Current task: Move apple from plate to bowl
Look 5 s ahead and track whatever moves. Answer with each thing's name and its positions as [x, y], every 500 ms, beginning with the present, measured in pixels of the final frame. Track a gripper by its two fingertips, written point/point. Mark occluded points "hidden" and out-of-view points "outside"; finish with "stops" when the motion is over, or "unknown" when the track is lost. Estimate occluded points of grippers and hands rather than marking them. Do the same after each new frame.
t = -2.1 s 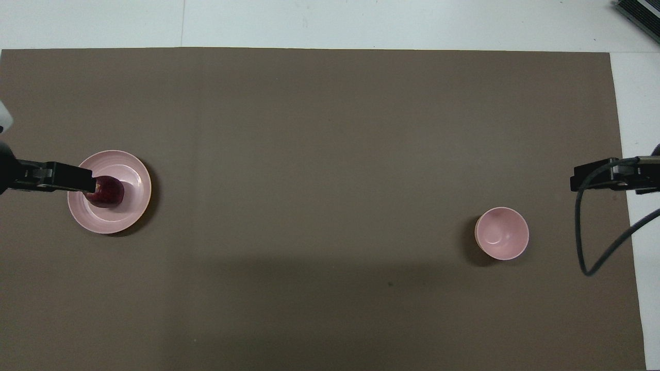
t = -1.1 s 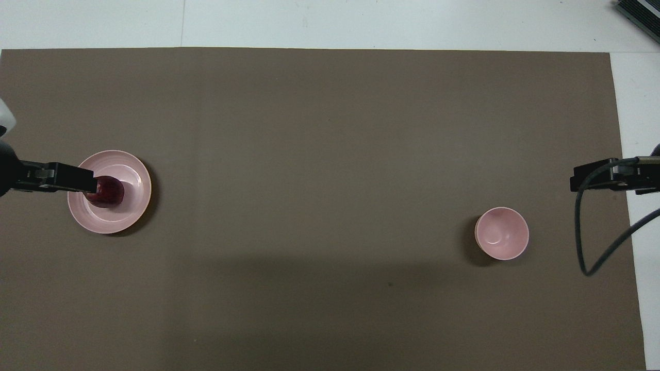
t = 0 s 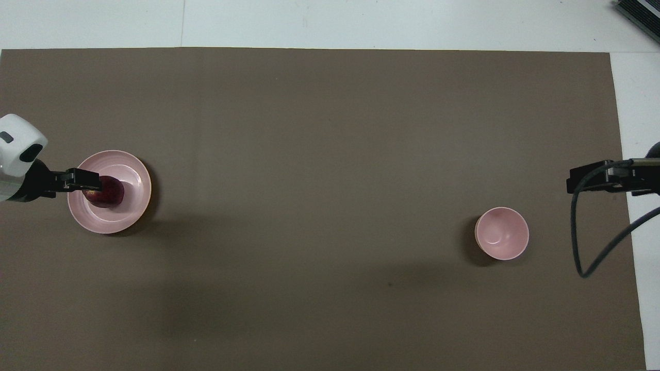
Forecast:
dark red apple: [104, 192] [104, 192] [104, 192] [105, 191] [109, 187] [110, 166] [190, 165] [249, 176] [287, 189] [298, 197] [305, 204]
robot's left gripper: [99, 186]/[56, 192] [112, 186]/[75, 194] [118, 187]/[81, 194] [117, 184]/[83, 191] [119, 183]/[94, 187] [120, 158]/[93, 161] [194, 155]/[172, 161] [267, 169]/[245, 175] [294, 179]/[272, 186] [306, 187]/[283, 194] [310, 191]/[288, 199]
robot's right gripper: [633, 188]/[572, 186] [620, 197]/[561, 196] [573, 202]/[523, 203] [519, 211]/[479, 208] [449, 202]/[417, 194] [409, 201]/[377, 188] [373, 199]/[340, 181] [363, 205]/[331, 180] [340, 224]/[315, 183] [333, 219]/[322, 170] [323, 220]/[316, 170]

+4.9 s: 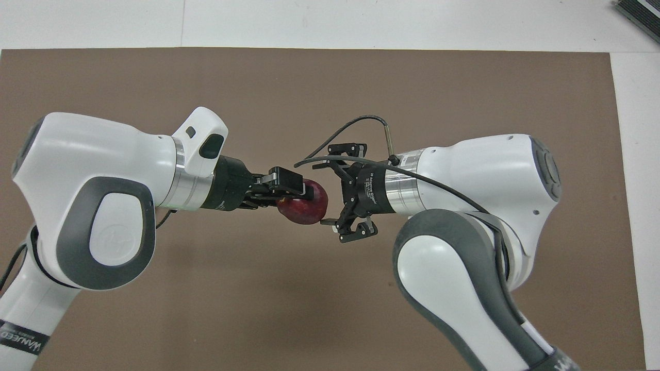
dark red apple: [302, 202] [315, 212] [315, 208] [364, 211] [415, 222] [466, 233] [498, 232] [521, 231] [513, 234] [507, 238] [504, 238]
robot's left gripper: [310, 191]/[288, 198] [325, 201]/[301, 208] [323, 200]/[294, 211] [232, 210]/[186, 218] [109, 192]/[51, 193] [88, 192]/[31, 189] [95, 194]/[39, 190] [96, 183]/[40, 179] stops
robot's right gripper: [324, 219]/[317, 170] [318, 236]/[308, 186] [317, 230]/[308, 191] [365, 233]/[351, 197] [445, 244]/[414, 219] [481, 226]/[443, 221] [512, 221]/[477, 225] [529, 224]/[497, 229] [525, 227]/[496, 230] [519, 238]/[492, 239] [538, 222]/[500, 225]

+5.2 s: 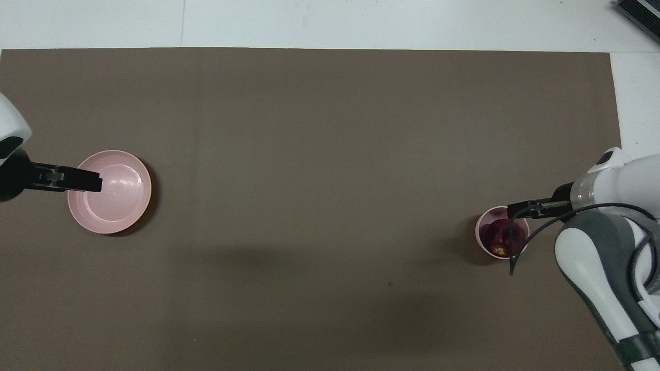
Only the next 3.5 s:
robot's left gripper: [97, 184]/[42, 181] [97, 183]/[41, 182] [97, 183]/[41, 182] [98, 183]/[43, 183] [95, 183]/[39, 183] [85, 183]/[26, 183] [68, 190]/[8, 190] [68, 193]/[7, 193]
robot's right gripper: [550, 210]/[510, 213] [590, 186]/[542, 186] [607, 177]/[553, 174] [634, 174]/[575, 170] [638, 185]/[578, 180] [639, 179]/[579, 174] stops

